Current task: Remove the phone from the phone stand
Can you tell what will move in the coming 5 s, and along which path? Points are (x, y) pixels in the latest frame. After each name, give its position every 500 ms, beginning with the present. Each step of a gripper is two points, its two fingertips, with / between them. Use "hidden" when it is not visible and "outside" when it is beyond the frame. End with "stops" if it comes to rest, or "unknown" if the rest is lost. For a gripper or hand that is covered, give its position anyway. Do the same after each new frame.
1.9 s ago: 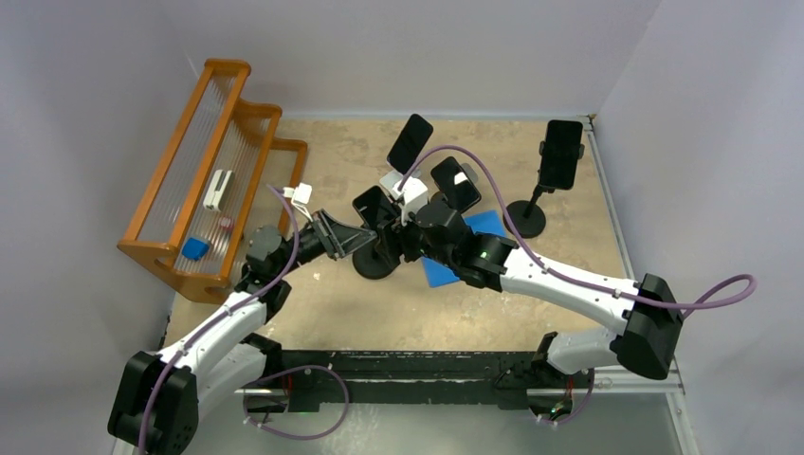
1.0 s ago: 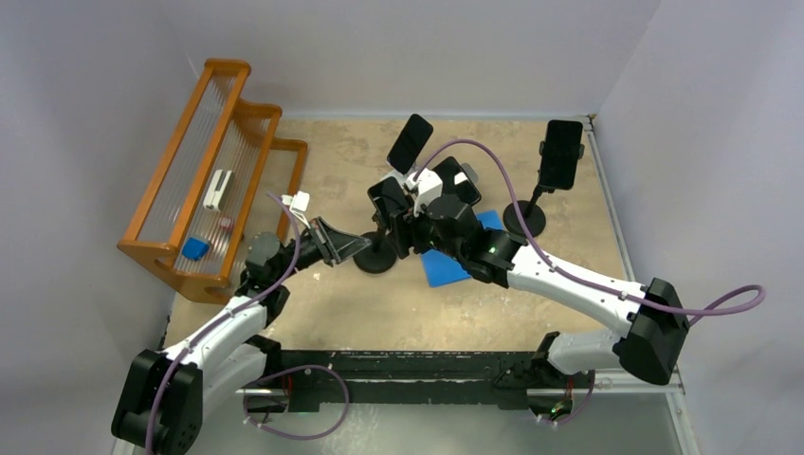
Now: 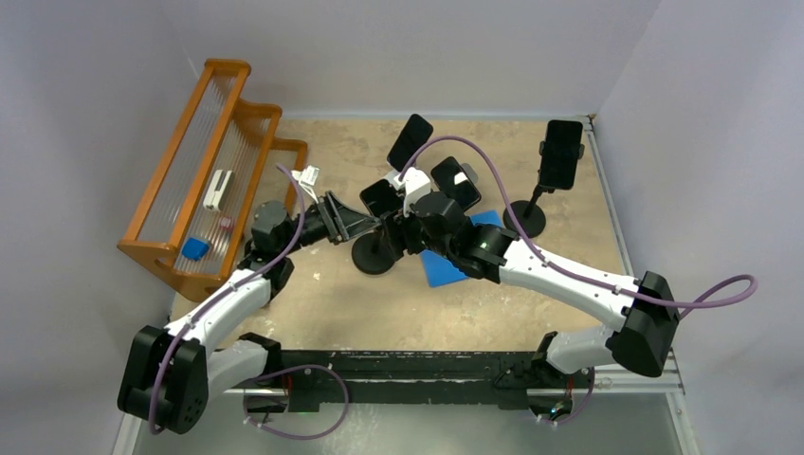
robot's left gripper: (374, 222)/(380, 220) (377, 221)/(379, 220) (373, 226)/(375, 226) (370, 226)/(372, 226) (371, 228)/(372, 229) (372, 229)/(372, 229) (369, 229)/(370, 229) (371, 230)/(372, 230) (370, 231)/(372, 231) (363, 228)/(369, 229) (343, 209)/(355, 222)
robot's right gripper: (385, 237)/(410, 221) (384, 238)/(409, 222) (381, 242)/(405, 227) (380, 243)/(404, 228) (381, 246)/(403, 232) (380, 247)/(402, 233) (378, 247)/(398, 235) (377, 250)/(395, 237) (372, 242)/(389, 227) (385, 233)/(405, 216) (384, 226)/(412, 208)

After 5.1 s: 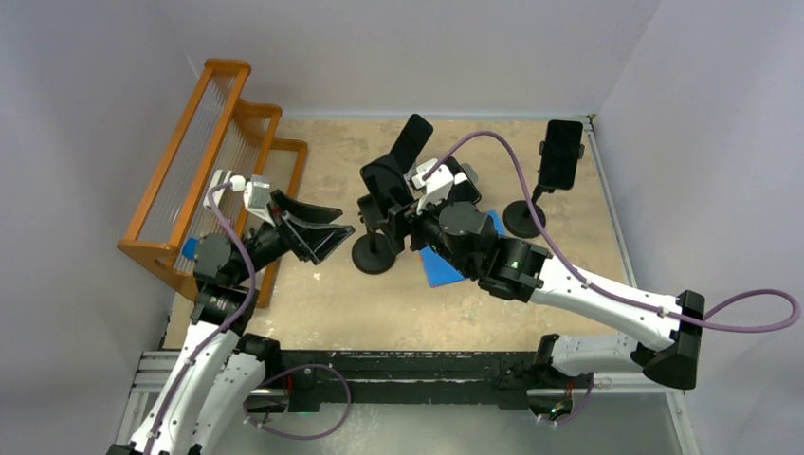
black phone: (388, 192) (368, 207) (361, 207) (359, 206) (357, 206) (355, 211) (352, 221) (334, 230) (336, 233) (344, 212) (350, 202)
robot's left gripper: (341, 209)/(352, 224) (346, 208)/(354, 219) (352, 209)/(356, 214) (355, 208)/(357, 210) (357, 211)/(358, 212) (354, 213)/(355, 214) (348, 219)/(349, 220) (328, 225)/(330, 226) (334, 231)/(336, 231) (342, 205)/(345, 204) (348, 201)/(351, 200)
robot's right gripper: (380, 221)/(409, 204) (359, 238)/(389, 222) (351, 237)/(383, 223) (349, 236)/(381, 223) (347, 236)/(380, 224) (334, 244)/(376, 226) (340, 244)/(381, 223) (385, 268)/(420, 245) (391, 272)/(425, 250) (397, 276)/(429, 253) (392, 288)/(421, 264)

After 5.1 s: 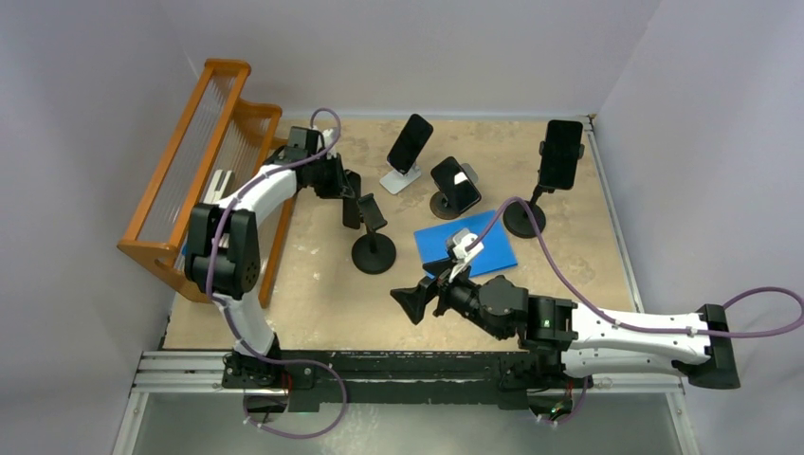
robot's left gripper: (351, 195)/(354, 195) (356, 195)/(358, 195) (351, 199)/(355, 198) (344, 200)/(354, 198) (337, 201)/(351, 197) (322, 178)/(339, 177) (336, 197)/(355, 203) (335, 192)/(363, 203) stops
robot's right gripper: (391, 291)/(421, 266) (394, 293)/(423, 268) (393, 294)/(422, 269) (393, 294)/(422, 269) (394, 293)/(423, 269) (402, 284)/(434, 266) (392, 279)/(425, 263) (393, 263)/(420, 250) (366, 261)/(392, 244) (360, 241)/(384, 228) (362, 233)/(377, 225)

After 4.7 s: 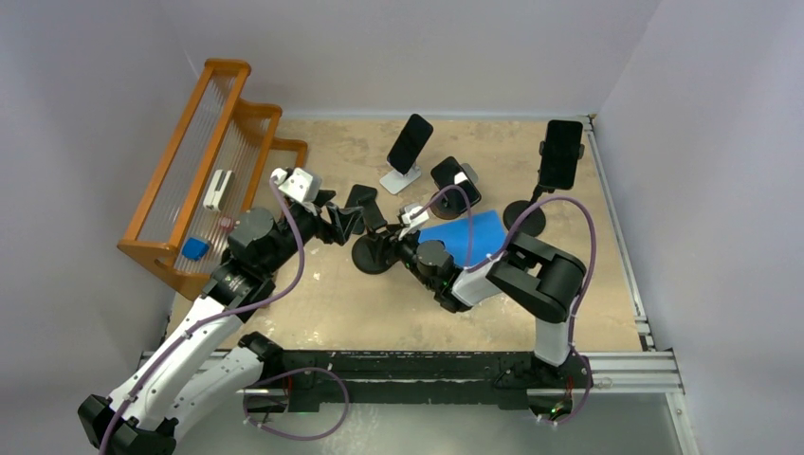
black round-base clamp stand: (373, 235) (373, 233) (366, 221) (343, 205) (330, 175) (330, 156) stops
robot's left gripper: (337, 192)/(362, 207) (337, 192)/(362, 207) (336, 193)/(361, 208) (314, 189)/(341, 204) (311, 187)/(339, 202) (313, 188)/(340, 202) (314, 188)/(341, 202) (311, 188)/(339, 202) (323, 191)/(352, 210) (352, 204)/(376, 222) (362, 208)/(383, 230)
robot's right gripper: (363, 237)/(384, 226) (364, 230)/(370, 226) (367, 227)/(370, 225) (334, 202)/(338, 200) (319, 172)/(323, 170) (322, 151)/(325, 149) (315, 150)/(334, 140) (313, 135)/(346, 119) (344, 175)/(384, 158) (429, 217)/(463, 217) (429, 232)/(462, 233)

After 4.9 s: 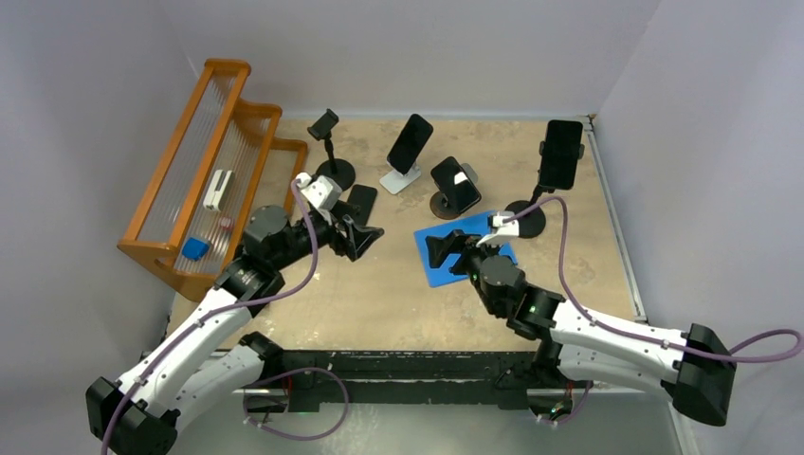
robot's right gripper: (427, 237)/(460, 237) (446, 210)/(472, 218) (458, 200)/(474, 214) (462, 197)/(474, 210) (458, 193)/(468, 203) (458, 196)/(465, 204) (458, 195)/(462, 200) (460, 200)/(461, 201) (463, 205)/(464, 206) (466, 202)/(467, 203) (470, 203)/(471, 204)

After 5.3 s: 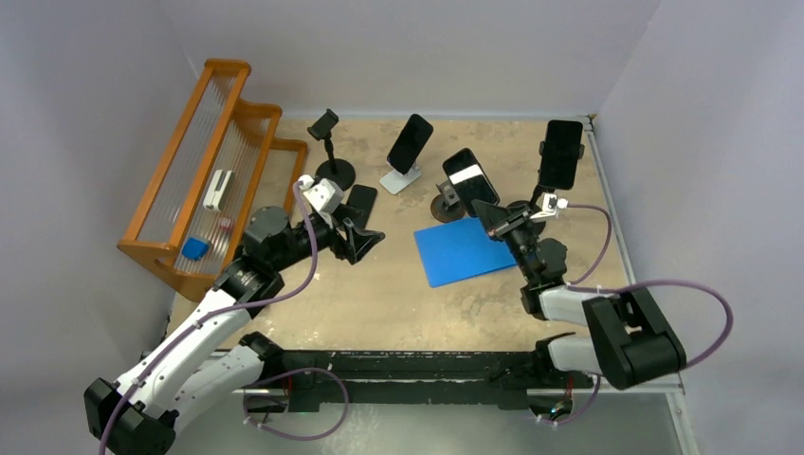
glossy black phone: (471, 184) (472, 192) (454, 201) (433, 210) (411, 218) (402, 215) (400, 216) (400, 217) (400, 219) (399, 230) (398, 245)
robot's left gripper: (365, 212)/(383, 234) (364, 210)/(383, 232) (364, 209)/(383, 232) (376, 212)/(387, 235) (379, 214)/(381, 239) (384, 213)/(384, 235) (384, 212)/(383, 224) (383, 211)/(383, 217) (384, 211)/(384, 214) (386, 217)/(387, 220) (386, 251)/(386, 255)
robot's right gripper: (474, 200)/(475, 201) (476, 211)/(477, 211) (464, 228)/(465, 227) (457, 237)/(457, 235) (429, 240)/(428, 237) (417, 235)/(416, 234) (416, 237)/(415, 235) (414, 238)/(413, 236) (413, 239)/(412, 237) (421, 243)/(418, 226) (426, 244)/(436, 217)

